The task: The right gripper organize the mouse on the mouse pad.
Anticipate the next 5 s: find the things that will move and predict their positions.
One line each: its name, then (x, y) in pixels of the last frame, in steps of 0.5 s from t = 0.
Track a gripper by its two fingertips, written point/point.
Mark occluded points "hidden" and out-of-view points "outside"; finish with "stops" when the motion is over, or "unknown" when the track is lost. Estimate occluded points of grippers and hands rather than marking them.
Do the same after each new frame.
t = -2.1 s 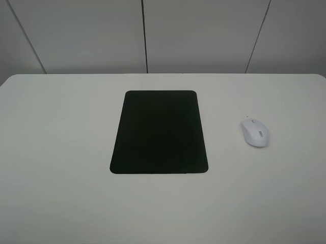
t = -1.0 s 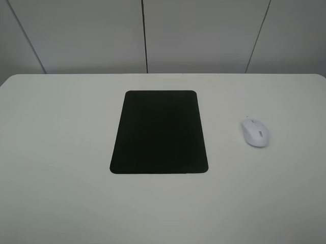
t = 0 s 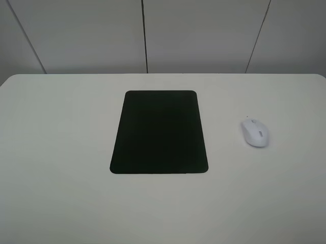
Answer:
right gripper: outside outside outside (293, 107)/(325, 104) (266, 114)/(298, 111) (246, 124)/(276, 121) (241, 129)/(269, 126) (244, 133)/(271, 131) (243, 136)/(271, 134) (242, 137)/(269, 135) (241, 138)/(269, 136)

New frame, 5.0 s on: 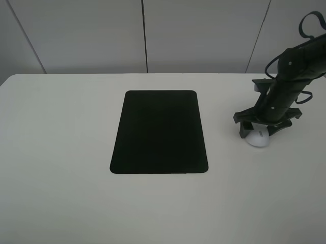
white computer mouse: (255, 133) (257, 132) (257, 132) (246, 125) (218, 108) (183, 107) (165, 111) (158, 115) (157, 118) stops
right gripper: (241, 138)/(269, 136) (243, 137)/(268, 135) (244, 137)/(269, 135) (233, 130)/(258, 128) (206, 112)/(230, 111) (171, 111)/(194, 109) (153, 115)/(176, 113) (147, 119)/(169, 118) stops

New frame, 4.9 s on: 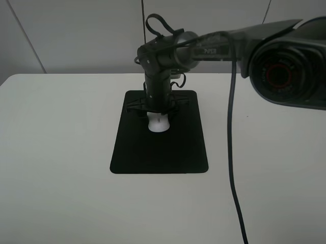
right gripper: (146, 124)/(170, 122) (143, 112)/(171, 108) (145, 97)/(175, 92) (160, 79)/(190, 75) (220, 85)/(252, 83) (278, 98)/(320, 103) (306, 101)/(325, 106) outside outside outside outside

